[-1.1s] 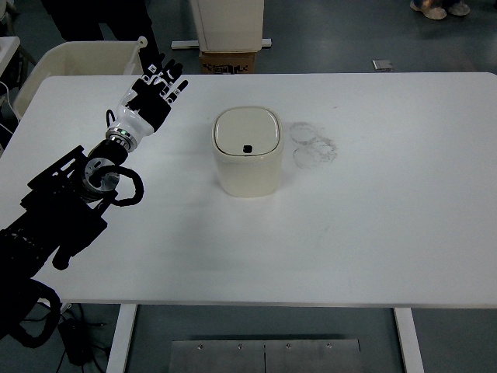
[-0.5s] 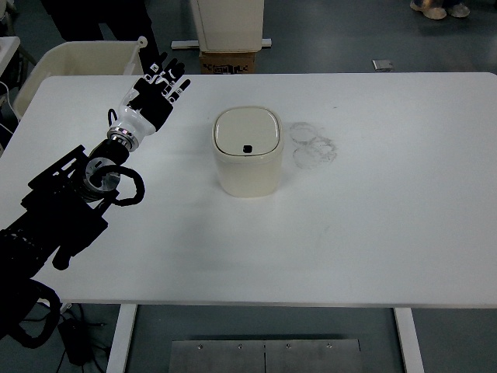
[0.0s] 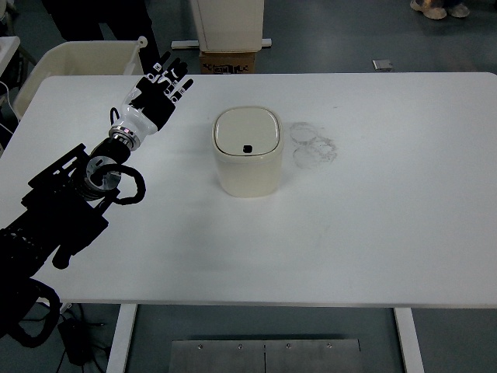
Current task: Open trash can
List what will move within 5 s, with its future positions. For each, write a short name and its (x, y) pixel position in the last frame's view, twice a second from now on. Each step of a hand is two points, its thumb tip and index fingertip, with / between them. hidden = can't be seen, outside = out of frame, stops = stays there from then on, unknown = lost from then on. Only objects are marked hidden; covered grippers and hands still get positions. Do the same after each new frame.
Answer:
left black and white robot hand: (185, 70)/(192, 80) (193, 62)/(200, 73) (202, 45)/(205, 56) (210, 59)/(212, 50) (218, 79)/(223, 51) (218, 102)/(232, 56) (212, 127)/(238, 72) (203, 152)/(241, 98) (206, 179)/(250, 128) (208, 188)/(253, 139) (211, 194)/(256, 146)

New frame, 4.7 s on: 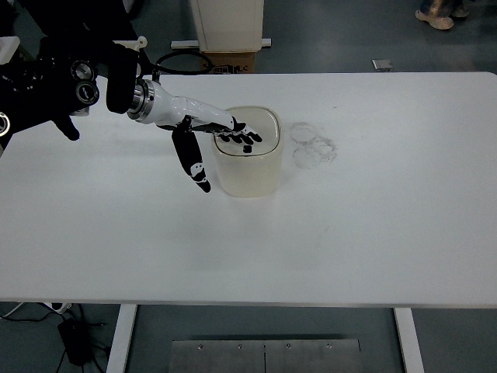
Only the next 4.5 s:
cream trash can lid: (247, 131) (247, 131) (248, 132) (247, 114) (245, 96) (245, 90) stops
left black and white robot hand: (208, 191)/(253, 143) (213, 196)/(258, 148) (214, 198)/(258, 150) (226, 166)/(270, 112) (232, 109)/(261, 50) (218, 48)/(220, 11) (191, 23)/(184, 4) (164, 16)/(167, 29) (160, 50)/(164, 61) (156, 78)/(162, 88)

